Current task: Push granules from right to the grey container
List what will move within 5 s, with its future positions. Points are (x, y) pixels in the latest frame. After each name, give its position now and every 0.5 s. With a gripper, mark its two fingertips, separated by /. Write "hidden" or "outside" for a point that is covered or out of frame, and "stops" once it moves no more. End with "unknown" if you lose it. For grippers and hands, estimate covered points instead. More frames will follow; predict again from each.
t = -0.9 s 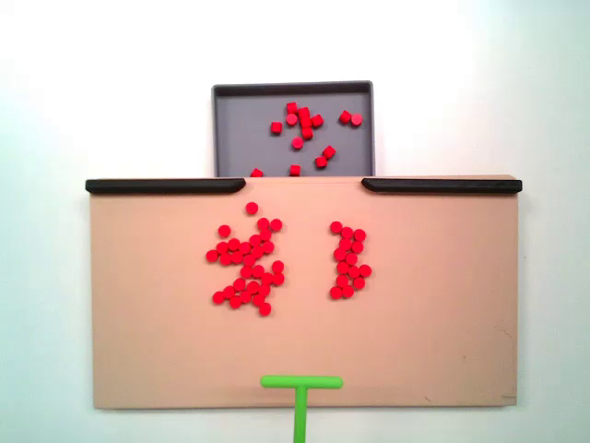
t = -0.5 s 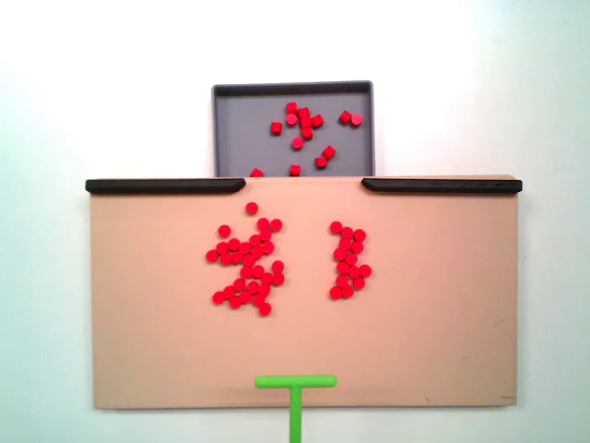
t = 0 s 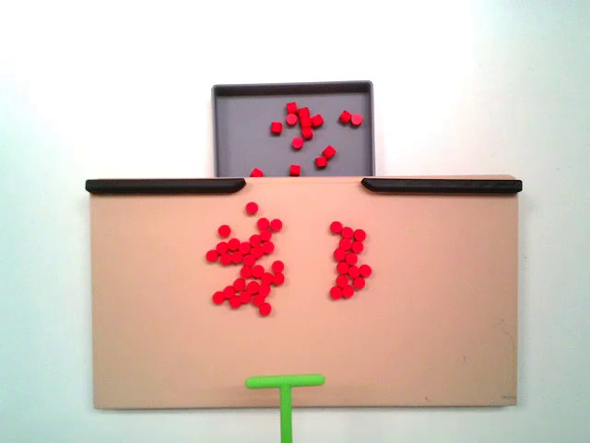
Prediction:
green T-shaped pusher with brown handle: (287, 429) (287, 429) (290, 429) (305, 426) (373, 406) (472, 359) (476, 307) (469, 280) (455, 264) (440, 252) (421, 245)
black robot gripper: outside outside outside outside outside (516, 361)/(501, 395) (518, 306)/(505, 338) (510, 276)/(497, 306) (495, 260)/(483, 290) (479, 249)/(468, 278) (458, 242)/(448, 271)

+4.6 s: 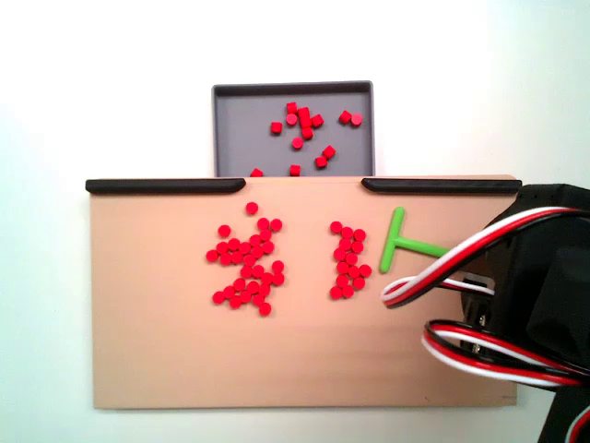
green T-shaped pusher with brown handle: (437, 250) (417, 244) (397, 238) (378, 228) (361, 211) (342, 175) (315, 227) (303, 306) (303, 359) (304, 411) (304, 421)
red granule: (336, 227) (330, 224) (324, 221) (316, 213) (306, 199) (294, 156) (289, 131) stops
red granule: (348, 233) (337, 232) (326, 232) (315, 228) (306, 217) hidden (302, 213) stops
red granule: (360, 235) (348, 232) (337, 228) (327, 227) (318, 229) hidden (314, 230) stops
red granule: (346, 244) (334, 243) (322, 243) (312, 239) (306, 231) hidden (303, 227) stops
red granule: (358, 247) hidden hidden hidden (313, 243) hidden (313, 243) stops
red granule: (340, 255) (330, 255) (319, 255) (313, 256) (313, 256) hidden (313, 256) stops
red granule: (351, 258) hidden hidden hidden (324, 255) hidden (324, 255) stops
black robot gripper: (476, 247)/(465, 276) (454, 240)/(444, 269) (432, 233)/(424, 262) (412, 225)/(402, 253) (395, 215)/(377, 239) (367, 191)/(343, 204) (332, 266)/(302, 268) outside outside outside outside

